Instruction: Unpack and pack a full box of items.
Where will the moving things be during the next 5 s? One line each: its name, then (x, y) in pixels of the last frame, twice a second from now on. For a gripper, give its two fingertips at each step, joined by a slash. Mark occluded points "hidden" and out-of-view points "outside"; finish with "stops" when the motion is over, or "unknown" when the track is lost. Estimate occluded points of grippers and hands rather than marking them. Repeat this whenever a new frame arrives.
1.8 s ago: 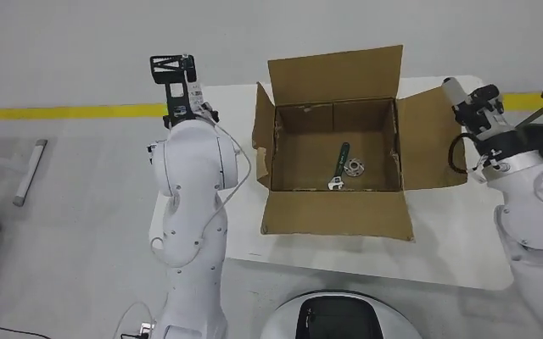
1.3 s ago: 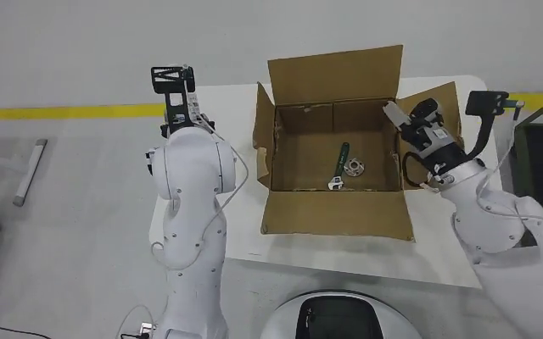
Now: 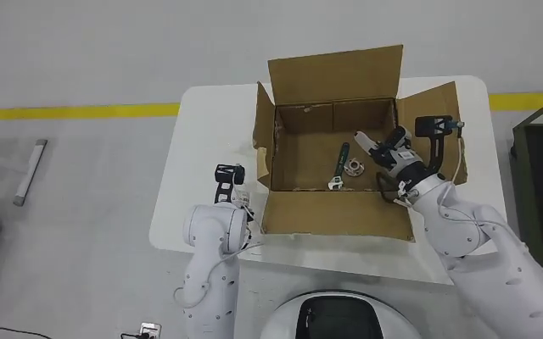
robot's left gripper: (223, 209)/(250, 213) (214, 203)/(261, 207) (199, 192)/(251, 194) stops
robot's right gripper: (353, 136)/(393, 133) (350, 137)/(391, 135) (329, 134)/(370, 138) (313, 141)/(356, 143) (305, 130)/(357, 122) (307, 139)/(359, 129) (313, 150)/(364, 138) (310, 161)/(360, 149) (305, 166)/(354, 154) (312, 159)/(361, 149) (310, 161)/(357, 151)

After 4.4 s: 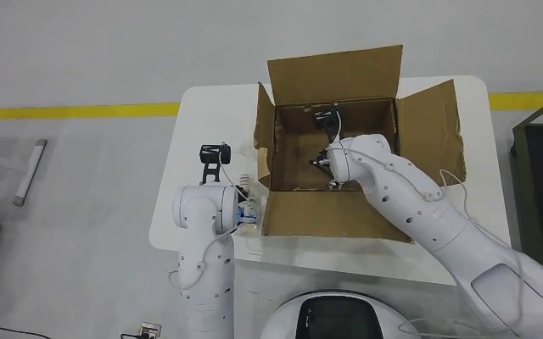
green-handled adjustable wrench: (339, 167) (338, 167) (337, 167) (336, 167) (335, 167) (333, 167) (333, 167) (331, 168) (325, 169) stops
robot's right gripper: (311, 160)/(360, 150) (310, 161)/(357, 150) (306, 165)/(353, 155) (305, 160)/(352, 148) (297, 169)/(342, 156) (294, 164)/(340, 155) (299, 170)/(345, 161) (298, 176)/(344, 167) (289, 181)/(331, 170) (294, 169)/(340, 162) (308, 161)/(324, 156)

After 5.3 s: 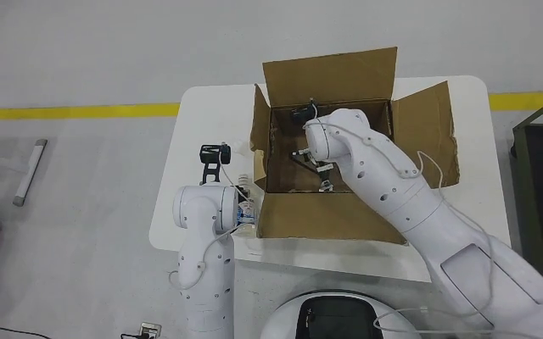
green-handled adjustable wrench: (325, 169) (325, 169) (325, 169) (325, 169) (325, 169) (325, 169) (325, 169) (325, 167) (329, 141) (336, 121) (356, 106)
robot's right gripper: (316, 159)/(316, 159) (312, 163)/(332, 156) (315, 169)/(336, 162) (314, 168)/(335, 163) (319, 172)/(339, 168) (315, 171)/(336, 167) (317, 173)/(332, 170) (324, 171)/(326, 170) (320, 142)/(321, 142) (336, 121)/(338, 121) (343, 111)/(345, 111)

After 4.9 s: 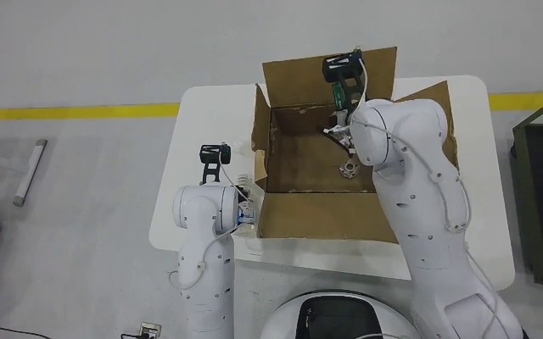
green-handled adjustable wrench: (343, 114) (408, 75) (518, 113) (504, 204) (471, 242) (460, 244) (452, 237) (447, 235) (445, 235) hidden hidden
robot's right gripper: (339, 116)/(341, 116) (402, 77)/(404, 77) (511, 115)/(514, 115) (499, 195)/(501, 195) (468, 238)/(470, 238) (457, 250)/(459, 250) (449, 236)/(451, 236) (439, 231)/(459, 232) (512, 152)/(513, 152) (459, 85)/(460, 85) (363, 152)/(363, 152)

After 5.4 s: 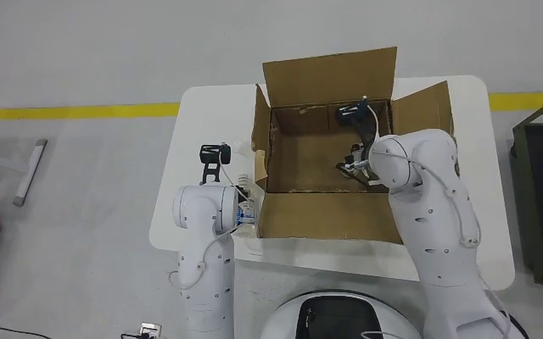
round metal flange: (350, 169) hidden hidden hidden hidden hidden hidden (447, 87) (541, 119) (520, 197) (477, 215)
robot's right gripper: (352, 158)/(352, 157) (344, 157)/(344, 157) (340, 168)/(362, 157) (342, 172)/(364, 161) (340, 170)/(362, 160) (345, 169)/(356, 164) (352, 121)/(359, 118) (450, 64)/(462, 63) outside (519, 194)/(531, 197) (477, 213)/(487, 215)

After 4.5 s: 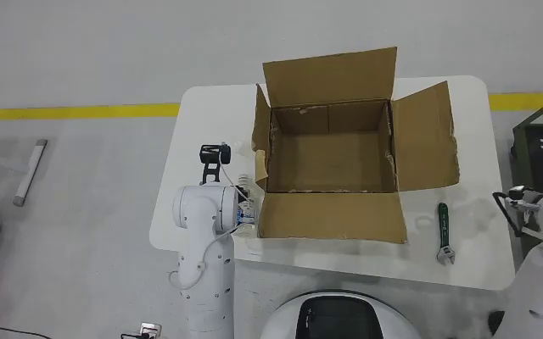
clear plastic bottle: (244, 206) (244, 206) (244, 206) (244, 206) (244, 206) (244, 206) (244, 206) (244, 207) (245, 208) (239, 203) (231, 196)
round metal flange: (520, 197) (477, 215) (470, 221) stops
robot's left gripper: (199, 192)/(251, 194) (199, 192)/(251, 194) (199, 192)/(251, 194) (199, 192)/(251, 194) (199, 192)/(251, 194) (199, 192)/(251, 194) (204, 195)/(255, 195) (219, 213)/(267, 219) (220, 218)/(266, 224) (220, 217)/(265, 221) (233, 216)/(254, 218)
robot's right gripper: (519, 194)/(531, 197) (477, 213)/(487, 215) (455, 217)/(492, 224) (477, 143)/outside (508, 128)/(520, 128) (531, 64)/(532, 64) (524, 65)/(525, 64) (524, 65)/(525, 64) (524, 65)/(525, 64) (524, 65)/(525, 64) (533, 68)/(533, 68)

